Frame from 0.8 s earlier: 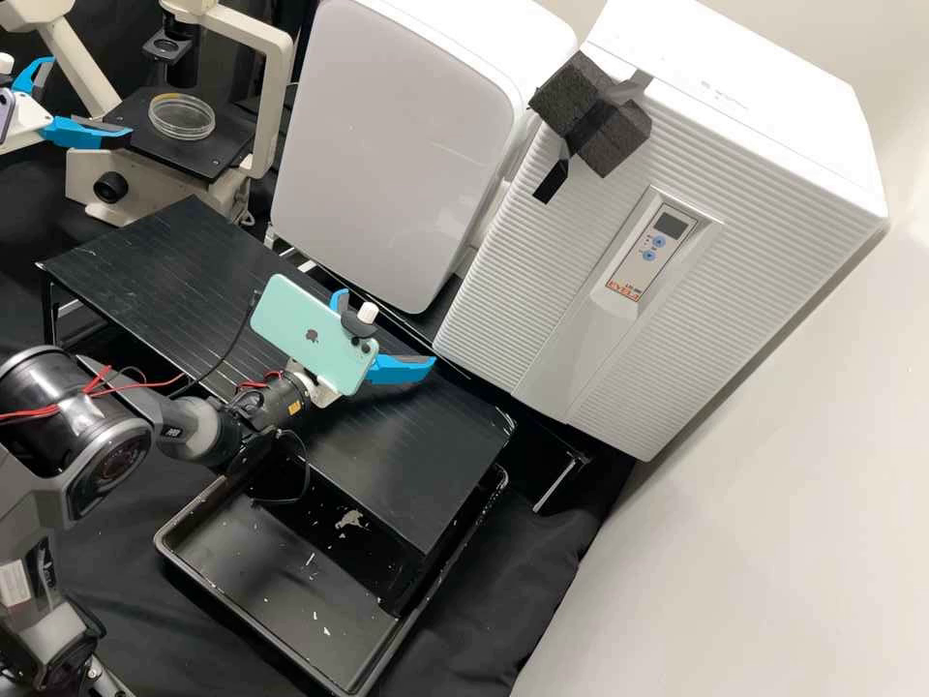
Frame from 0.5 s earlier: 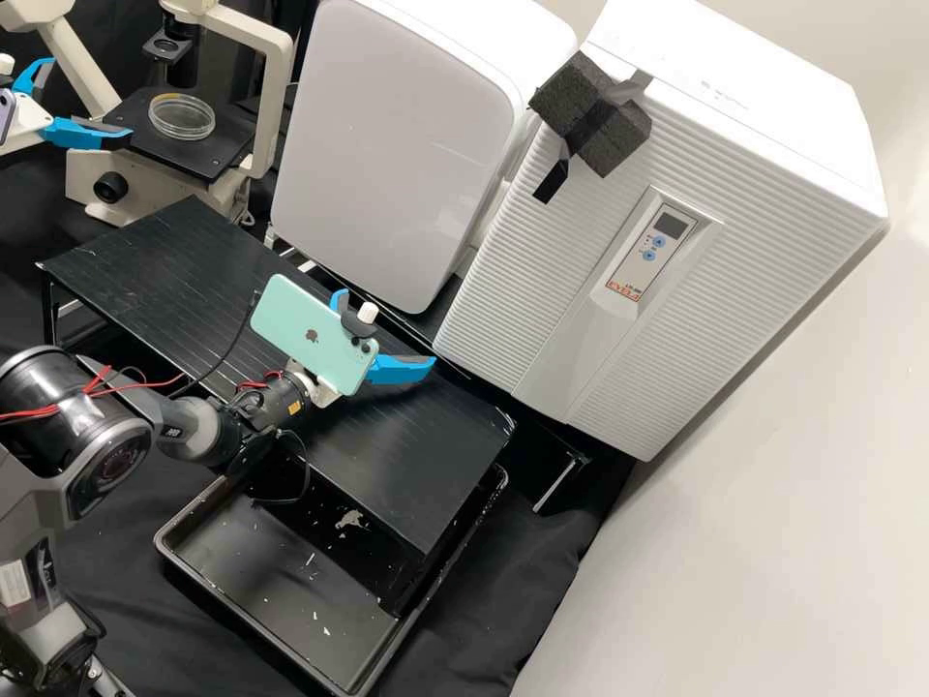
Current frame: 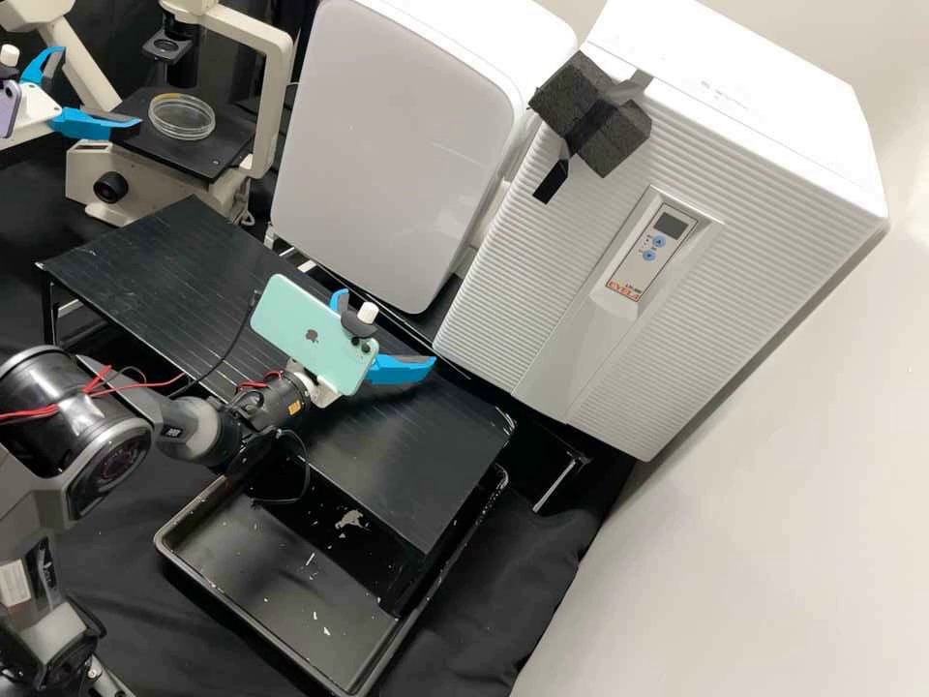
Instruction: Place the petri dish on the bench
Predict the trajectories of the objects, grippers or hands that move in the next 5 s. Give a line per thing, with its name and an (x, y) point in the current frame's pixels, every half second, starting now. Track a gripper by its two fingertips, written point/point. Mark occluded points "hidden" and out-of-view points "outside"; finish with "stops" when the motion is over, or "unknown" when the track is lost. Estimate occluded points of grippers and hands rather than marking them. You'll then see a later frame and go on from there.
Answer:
clear petri dish: (181, 116) (181, 116) (181, 116) (181, 116) (181, 116) (181, 116) (181, 116) (181, 116) (183, 119) (174, 120) (149, 114)
left gripper: (65, 48)/(141, 121) (118, 52)/(181, 121) (130, 70)/(193, 133) (139, 79)/(203, 139) (143, 78)/(209, 139) (144, 77)/(212, 139) (152, 80)/(212, 136) (161, 85)/(210, 132) (165, 89)/(209, 133) (156, 90)/(199, 132) (130, 85)/(175, 125)

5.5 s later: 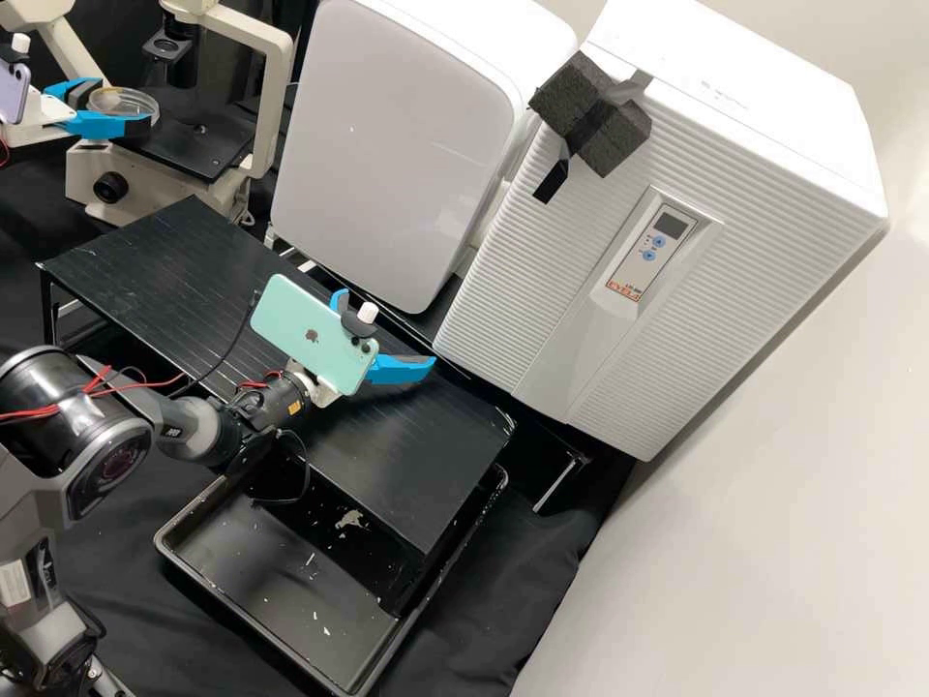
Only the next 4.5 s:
clear petri dish: (123, 107) (138, 112) (175, 157) (216, 230) (246, 281) (264, 302) (271, 320) stops
left gripper: (103, 80)/(151, 118) (119, 82)/(165, 123) (168, 122)/(194, 175) (221, 191)/(229, 254) (260, 243)/(258, 308) (281, 267)/(273, 330) (290, 285)/(284, 348) (295, 284)/(286, 351) (278, 261)/(260, 341) (235, 227)/(211, 315)

